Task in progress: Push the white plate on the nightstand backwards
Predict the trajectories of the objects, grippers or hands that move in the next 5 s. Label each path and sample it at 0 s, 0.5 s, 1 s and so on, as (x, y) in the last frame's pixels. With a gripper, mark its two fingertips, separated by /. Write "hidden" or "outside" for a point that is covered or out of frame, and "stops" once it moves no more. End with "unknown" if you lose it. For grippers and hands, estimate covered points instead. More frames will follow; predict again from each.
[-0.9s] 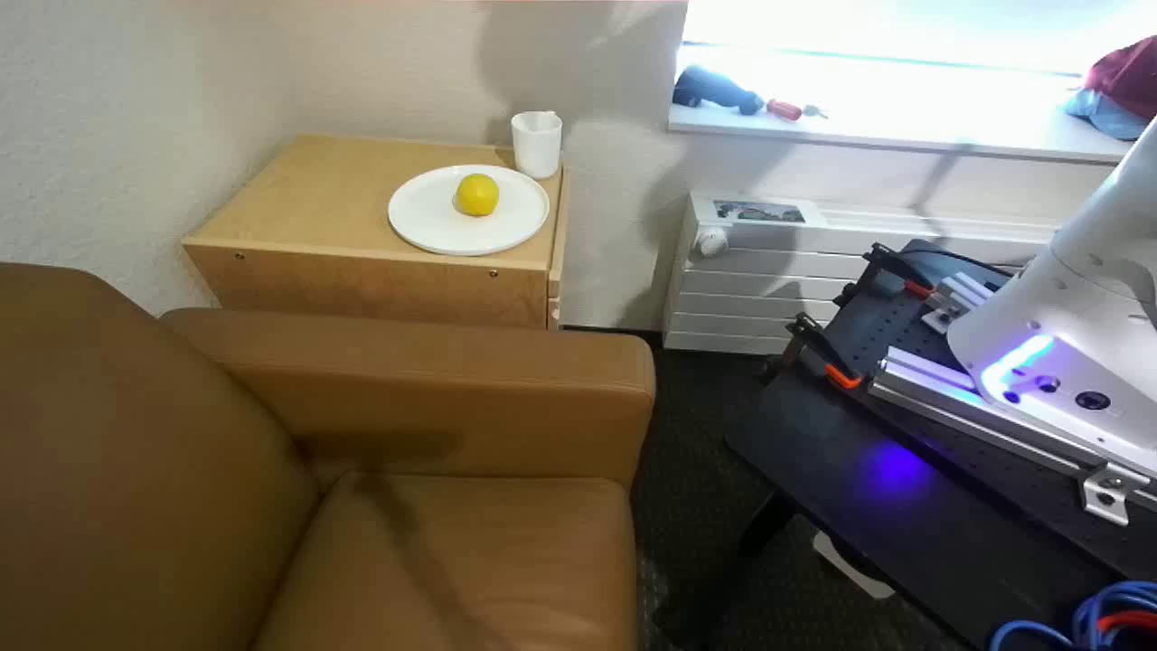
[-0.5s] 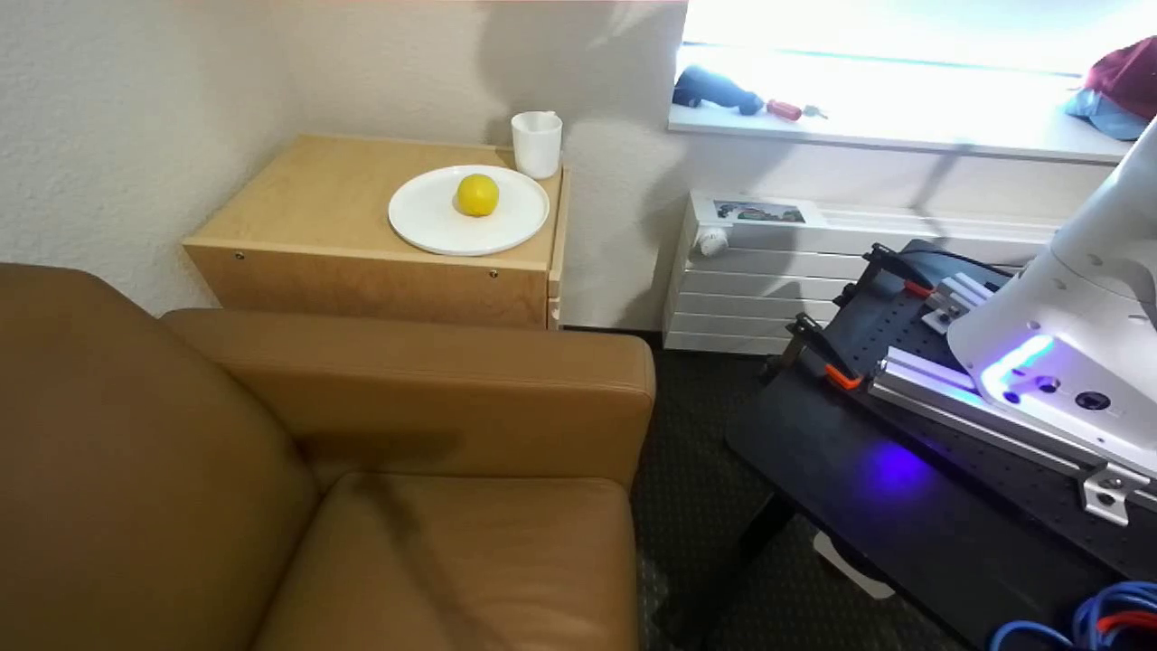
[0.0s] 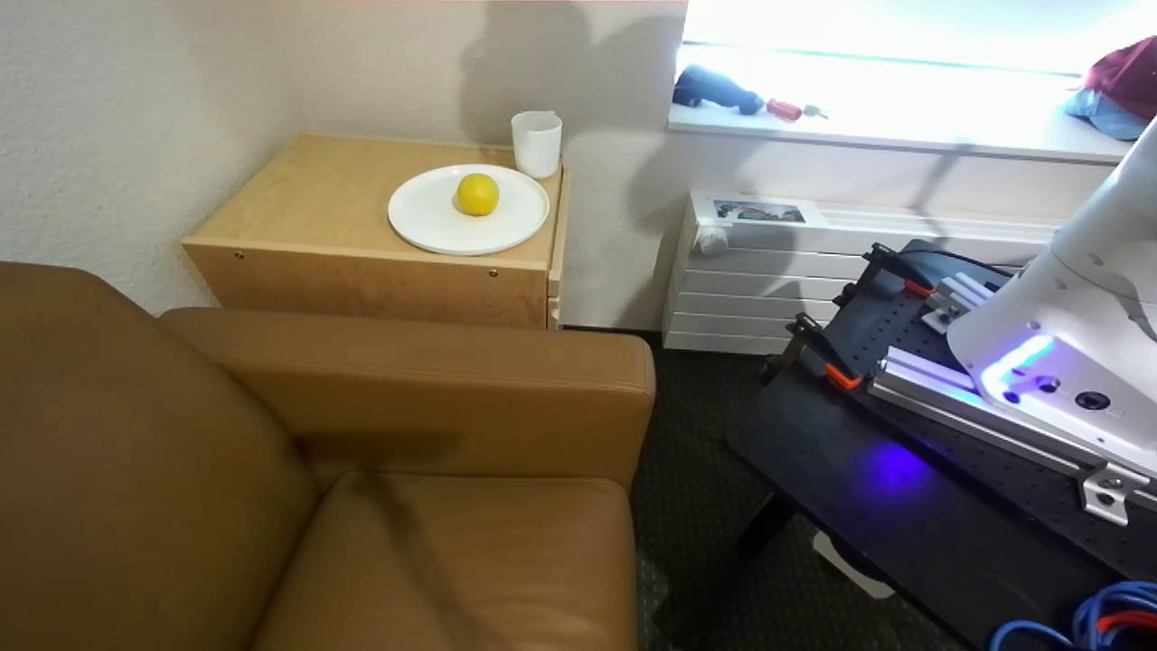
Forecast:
gripper: outside (626, 101)/(561, 94) (627, 125)/(564, 120) (581, 191)/(523, 181) (567, 217)/(514, 206) (575, 227)/(523, 218) (579, 227)/(527, 219) (579, 215)/(529, 206) (596, 202)/(546, 192) (633, 185)/(584, 174) (621, 201)/(571, 192)

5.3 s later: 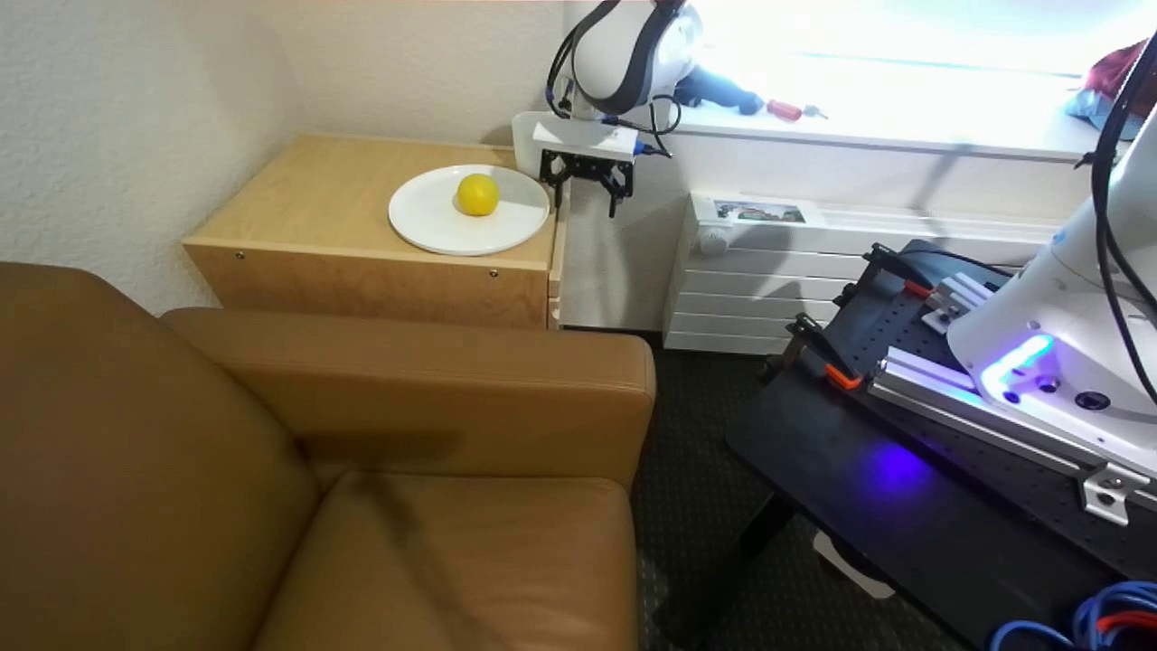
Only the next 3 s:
white plate: (468, 210) (468, 210) (458, 208) (446, 206) (434, 205) stops
yellow lemon: (477, 193) (477, 193) (467, 192) (455, 190) (443, 188) stops
gripper: (609, 213)/(560, 206) (605, 222)/(555, 215) (596, 227)/(547, 220) (574, 230)/(526, 217) (563, 231)/(516, 216) (563, 224)/(517, 207) (598, 195)/(548, 185)

